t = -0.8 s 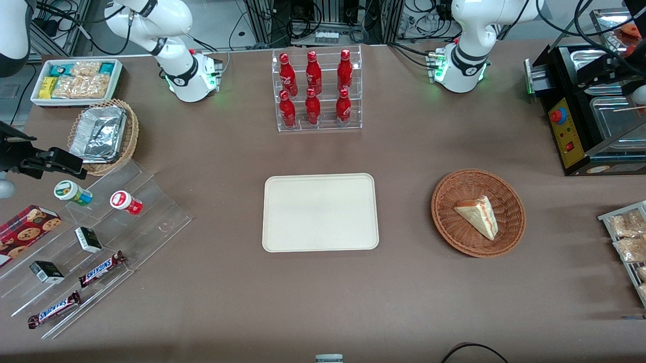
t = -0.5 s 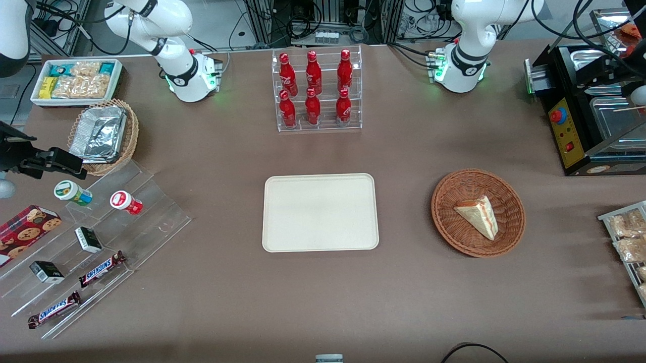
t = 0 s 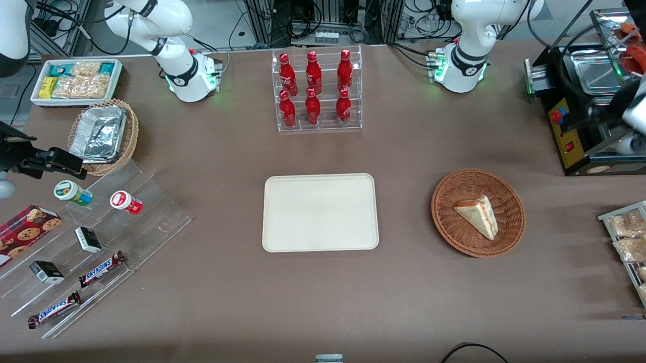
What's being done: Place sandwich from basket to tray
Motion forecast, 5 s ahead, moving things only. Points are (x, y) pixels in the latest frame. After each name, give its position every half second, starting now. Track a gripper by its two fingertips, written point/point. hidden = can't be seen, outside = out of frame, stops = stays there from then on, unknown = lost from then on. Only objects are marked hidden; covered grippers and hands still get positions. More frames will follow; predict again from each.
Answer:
triangular sandwich: (479, 216) (479, 216) (479, 216) (479, 216) (479, 216) (479, 216) (479, 216) (463, 213) (431, 208) (399, 204) (346, 206)
gripper: (563, 130)/(605, 125) (526, 186)/(556, 171) (488, 206)/(508, 187) (480, 211)/(496, 193) (468, 213)/(485, 196) (468, 215)/(483, 198) (471, 214)/(483, 201) (476, 213)/(481, 207) (471, 190)/(475, 187) (401, 182)/(406, 180) (339, 188)/(344, 188)

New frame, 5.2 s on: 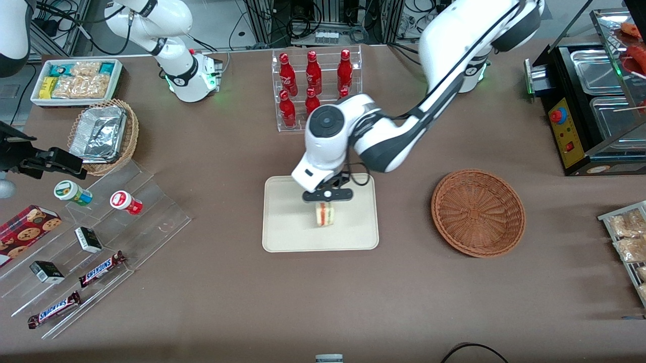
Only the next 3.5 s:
gripper: (322, 191)/(327, 191) (314, 199)/(319, 199) (318, 203)/(322, 203) (311, 203)/(327, 202) (316, 198)/(346, 191) (383, 188)/(416, 170) (451, 176)/(487, 160) (524, 149)/(567, 139)

